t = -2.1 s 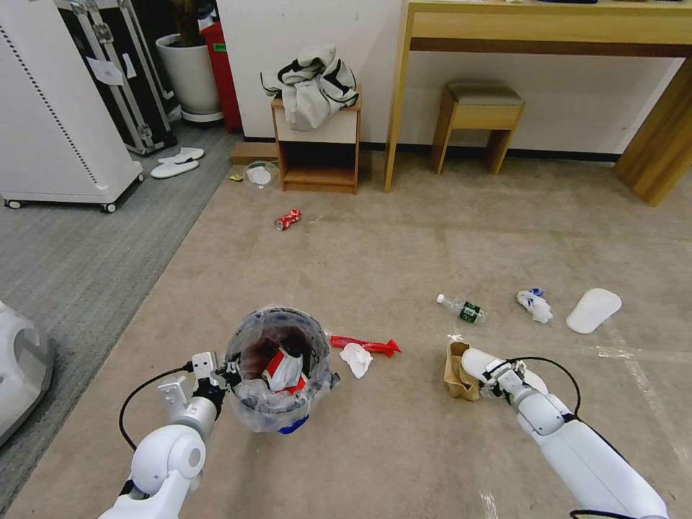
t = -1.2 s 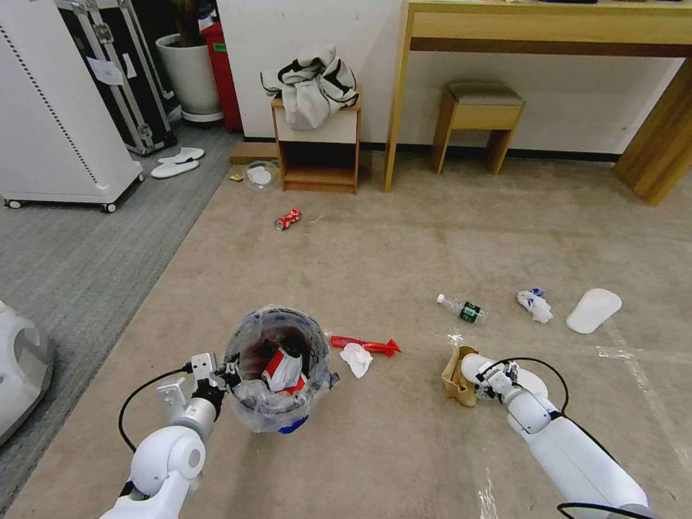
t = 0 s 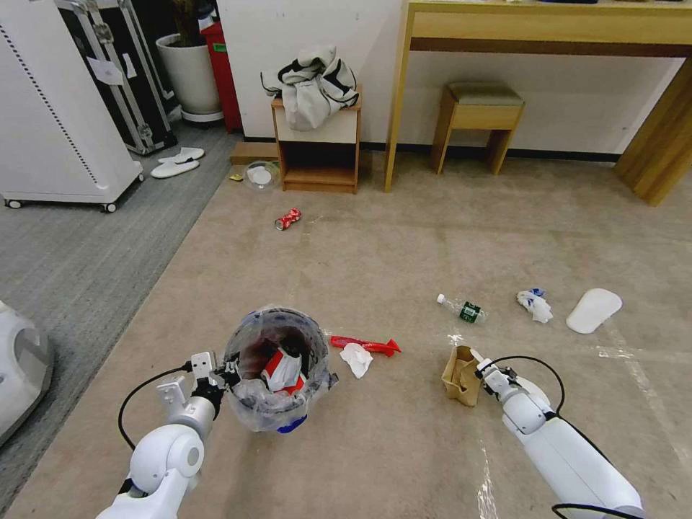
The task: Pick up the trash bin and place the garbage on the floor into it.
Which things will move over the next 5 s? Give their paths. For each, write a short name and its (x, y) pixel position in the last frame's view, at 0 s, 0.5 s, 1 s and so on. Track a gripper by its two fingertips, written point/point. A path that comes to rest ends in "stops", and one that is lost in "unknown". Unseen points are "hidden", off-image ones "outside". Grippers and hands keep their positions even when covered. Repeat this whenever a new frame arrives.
trash bin with clear liner: (278, 369) (284, 365) (294, 365) (308, 367) (320, 371) (333, 377) (347, 384) (354, 387) (351, 385) stops
white disposable slipper: (508, 378) (517, 377) (524, 346) (499, 294) (459, 243) (424, 257) (389, 288) (364, 313) (353, 329) (347, 339) (348, 341)
robot's left gripper: (238, 354)/(238, 353) (244, 348)/(244, 348) (253, 349)/(254, 348) (268, 347)/(268, 347) (280, 349)/(280, 349) (296, 356)/(296, 355) (307, 361)/(308, 361) (312, 361)/(313, 361) (309, 360)/(310, 360) stops
robot's right gripper: (492, 367)/(492, 368) (507, 365)/(507, 365) (521, 335)/(521, 335) (498, 280)/(498, 280) (453, 220)/(453, 220) (415, 218)/(415, 218) (372, 266)/(372, 266) (355, 294)/(355, 295) (341, 318)/(341, 318) (335, 330)/(335, 331) (338, 333)/(338, 333)

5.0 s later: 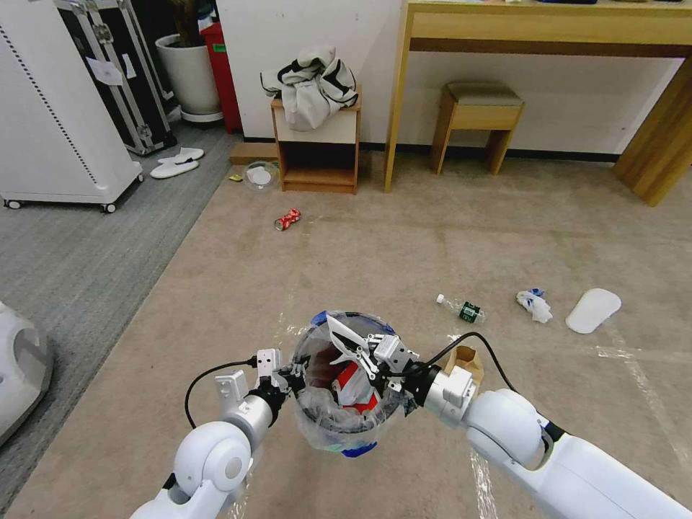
trash bin with clear liner: (349, 383) (348, 383) (342, 381) (334, 379) (320, 375) (302, 368) (294, 362) stops
white disposable slipper: (348, 341) (335, 359) (326, 362) (319, 361) (305, 359) (286, 353) (279, 348) stops
robot's left gripper: (307, 357)/(308, 357) (307, 358)/(308, 358) (307, 358)/(307, 358) (301, 360)/(302, 360) (281, 356)/(282, 356) (256, 352)/(257, 352) (253, 345)/(253, 345) (250, 341)/(251, 341) stops
robot's right gripper: (338, 333)/(338, 333) (343, 327)/(330, 345) (353, 315)/(324, 359) (359, 301)/(326, 348) (379, 285)/(344, 332) (431, 261)/(390, 293) (476, 291)/(430, 313) (478, 296)/(432, 316) (470, 304)/(429, 316) (461, 312)/(423, 321) (465, 342)/(429, 345)

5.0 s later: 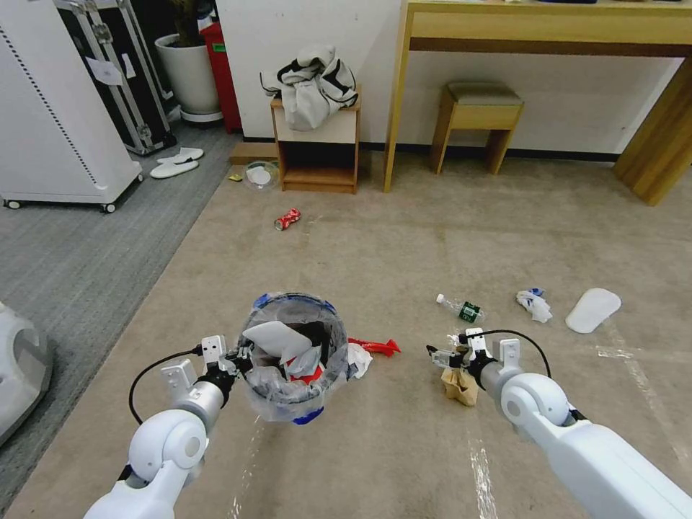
trash bin with clear liner: (293, 357) (296, 363) (298, 365) (297, 366) (299, 365) (299, 366) (300, 369) (301, 371) (303, 370) (307, 369) (310, 372)
white disposable slipper: (279, 344) (281, 349) (283, 350) (281, 352) (284, 351) (284, 352) (285, 354) (286, 357) (288, 356) (291, 355) (295, 358)
brown paper bag: (463, 376) (463, 376) (463, 376) (463, 376) (463, 376) hidden (462, 375) (462, 374) (468, 374) (483, 373) (496, 360)
robot's left gripper: (252, 339)/(253, 339) (254, 345)/(255, 345) (256, 346)/(257, 346) (255, 347)/(255, 347) (258, 346)/(258, 346) (258, 347)/(259, 347) (259, 350)/(259, 350) (261, 351)/(261, 351) (261, 351)/(262, 351) (265, 349)/(266, 349) (269, 351)/(269, 351)
robot's right gripper: (465, 342)/(429, 345) (463, 359)/(427, 355) (480, 365)/(443, 358) (469, 365)/(434, 355) (474, 363)/(439, 353) (466, 372)/(432, 362) (463, 376)/(433, 368) (458, 376)/(446, 372) (455, 374)/(455, 374) (474, 373)/(474, 373) (484, 362)/(484, 362)

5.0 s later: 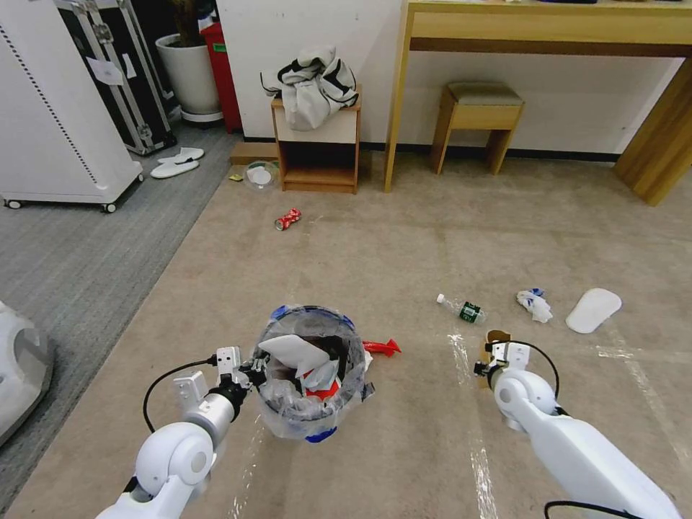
trash bin with clear liner: (310, 372) (319, 378) (330, 384) (338, 390) (347, 398) stops
white disposable slipper: (295, 358) (306, 363) (316, 368) (323, 372) (332, 379) (334, 381) (333, 380) stops
brown paper bag: (496, 360) (492, 311) (470, 266) (433, 263) (391, 301) (369, 322) (362, 332) (355, 346) (352, 364) (348, 383) (353, 384)
robot's left gripper: (269, 351)/(269, 351) (279, 356)/(280, 356) (289, 361)/(289, 361) (297, 365)/(298, 365) (304, 371)/(304, 371) (309, 374)/(309, 374) (309, 374)/(309, 374) (302, 374)/(302, 374) (304, 375)/(305, 375) (307, 375)/(308, 375) (311, 377)/(312, 377)
robot's right gripper: (484, 362)/(484, 362) (480, 312)/(480, 312) (459, 261)/(459, 261) (407, 273)/(407, 273) (371, 317)/(371, 318) (363, 344)/(363, 344) (357, 351)/(357, 351) (353, 355)/(353, 355) (349, 382)/(348, 383) (344, 401)/(344, 401) (346, 390)/(339, 401)

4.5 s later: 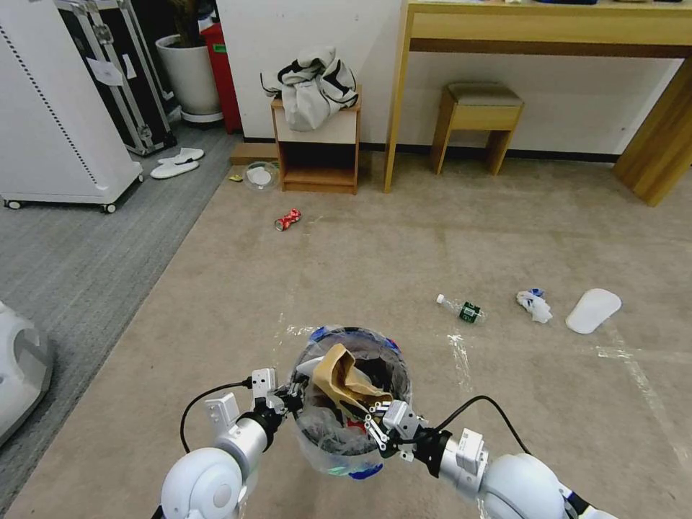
trash bin with clear liner: (351, 401) (350, 399) (349, 398) (345, 395) (340, 391) (331, 388) (313, 385) (297, 382) (288, 379) stops
white disposable slipper: (330, 381) (328, 379) (326, 377) (324, 371) (319, 362) (309, 360) (289, 359) (273, 355) (264, 352) stops
brown paper bag: (348, 383) (353, 384) (357, 384) (357, 385) (352, 383) (341, 380) (320, 377) (304, 374) stops
robot's left gripper: (307, 375)/(308, 375) (311, 377)/(312, 377) (305, 374)/(306, 374) (301, 370)/(301, 370) (299, 368)/(299, 367) (290, 366)/(290, 366) (268, 364)/(269, 364) (250, 363)/(251, 363) (243, 361)/(243, 361) (245, 359)/(246, 359) (249, 360)/(250, 360)
robot's right gripper: (344, 401)/(344, 401) (346, 390)/(339, 401) (358, 364)/(334, 406) (363, 366)/(335, 419) (358, 390)/(334, 447) (366, 372)/(340, 427) (399, 332)/(365, 372) (436, 312)/(397, 340) (447, 318)/(406, 343) (447, 324)/(406, 349) (448, 329)/(407, 355)

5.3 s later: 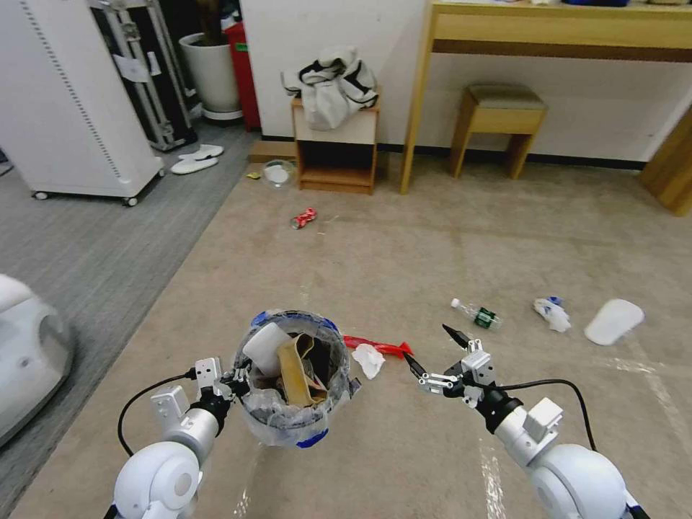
trash bin with clear liner: (293, 378) (291, 377) (288, 375) (288, 374) (288, 372) (287, 371) (285, 371) (282, 370) (277, 366) stops
white disposable slipper: (270, 351) (267, 350) (264, 349) (264, 348) (264, 346) (263, 345) (263, 345) (261, 345) (256, 342) stops
brown paper bag: (302, 371) (298, 369) (295, 368) (294, 368) (294, 366) (294, 365) (293, 365) (290, 363) (285, 359) stops
robot's left gripper: (249, 359)/(250, 359) (245, 358)/(246, 358) (244, 358)/(244, 357) (243, 357)/(244, 357) (244, 356)/(244, 355) (244, 354)/(244, 354) (242, 354)/(243, 354) (241, 353)/(242, 353) (233, 348)/(233, 348) stops
robot's right gripper: (445, 327)/(405, 353) (443, 327)/(403, 352) (444, 328)/(405, 352) (445, 329)/(406, 352) (444, 330)/(405, 354) (445, 331)/(406, 355) (439, 329)/(402, 353) (440, 333)/(404, 356) (430, 342)/(397, 361) (425, 360)/(394, 376) (428, 378)/(397, 388)

